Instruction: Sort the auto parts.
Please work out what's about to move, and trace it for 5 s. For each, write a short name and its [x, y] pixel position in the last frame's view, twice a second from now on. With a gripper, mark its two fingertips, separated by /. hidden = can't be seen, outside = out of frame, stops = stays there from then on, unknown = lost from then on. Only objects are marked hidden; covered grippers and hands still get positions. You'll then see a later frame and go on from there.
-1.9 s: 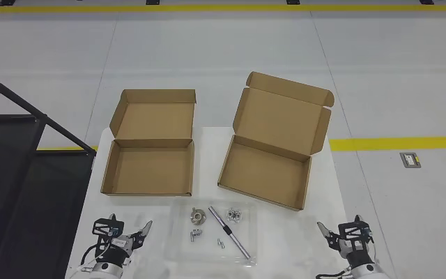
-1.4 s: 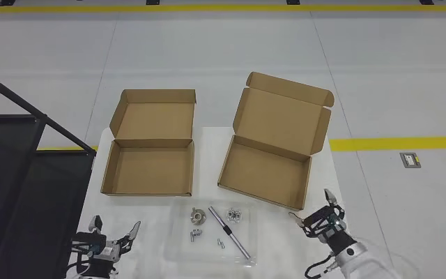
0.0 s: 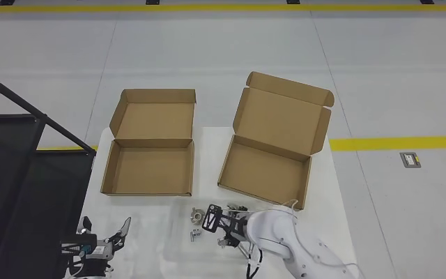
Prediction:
round silver metal part: [234, 215] [234, 215] [234, 215] [234, 214] [234, 214] [232, 211] [223, 203] [224, 187] [238, 160] [246, 152] [249, 157]
robot's right gripper: [220, 247]/[233, 205] [222, 244]/[241, 206] [222, 239]/[243, 204] [219, 240]/[239, 206] [218, 235]/[240, 203] [221, 221]/[230, 209] [212, 215]/[221, 198] [215, 211]/[225, 194] [227, 157]/[240, 149] [238, 157]/[251, 152] [238, 160]/[258, 154]

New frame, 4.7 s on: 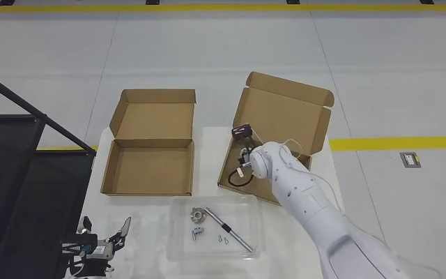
robot's right gripper: [240, 158]/[252, 154] [234, 159]/[263, 149] [203, 151]/[235, 129] [192, 162]/[223, 132] [192, 162]/[222, 132] [171, 174]/[202, 129] [171, 175]/[202, 130] [163, 214]/[191, 156] [178, 231]/[205, 177] [183, 235]/[207, 186] [202, 240]/[223, 199]

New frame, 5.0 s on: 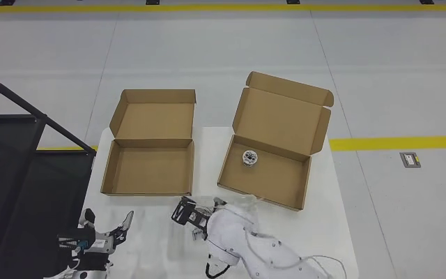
metal rod with black band: hidden hidden hidden [227, 231] [228, 215] [228, 188] [229, 162] [240, 158] [257, 168] [275, 179] [274, 179]
robot's right gripper: [202, 240]/[223, 199] [213, 241]/[232, 210] [221, 236]/[231, 221] [222, 234]/[230, 222] [225, 227]/[225, 226] [210, 217]/[211, 216] [221, 159]/[222, 159] [226, 152]/[227, 152] [267, 159]/[268, 159] [272, 175]/[272, 175] [267, 176]/[278, 171]

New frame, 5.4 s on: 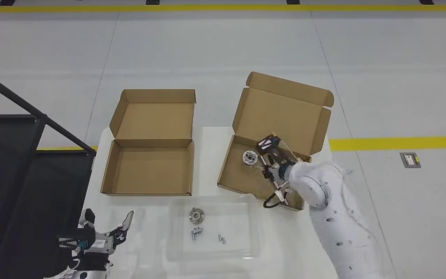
robot's right gripper: [255, 169]/[270, 159] [232, 200]/[252, 170] [230, 207]/[255, 169] [215, 249]/[232, 207] [215, 246]/[228, 219] [216, 245]/[224, 227] [217, 241]/[219, 233] [216, 232]/[216, 231] [215, 239]/[219, 228] [212, 235]/[217, 225] [219, 227]/[225, 217]

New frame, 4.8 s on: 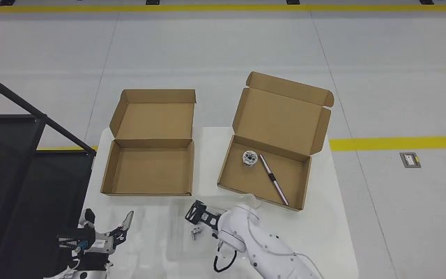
robot's right gripper: [214, 229]/[219, 219] [227, 231]/[232, 221] [224, 243]/[227, 233] [216, 241]/[219, 230] [213, 240]/[218, 228] [215, 241]/[218, 230] [213, 248]/[216, 235] [212, 246]/[215, 234] [214, 240]/[217, 229] [214, 245]/[216, 234] [211, 249]/[214, 237]

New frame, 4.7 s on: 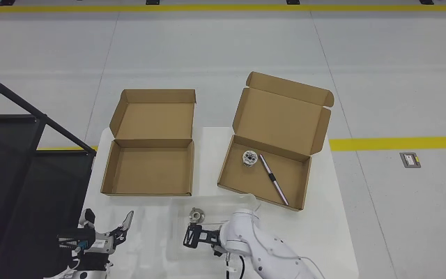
robot's right gripper: [212, 250]/[215, 237] [210, 247]/[212, 236] [211, 238]/[211, 238] [216, 236]/[216, 235] [208, 238]/[212, 226] [204, 237]/[208, 225] [200, 233]/[205, 222] [203, 227]/[204, 225] [208, 221]/[209, 220] [221, 178]/[222, 177] [229, 168]/[229, 167]

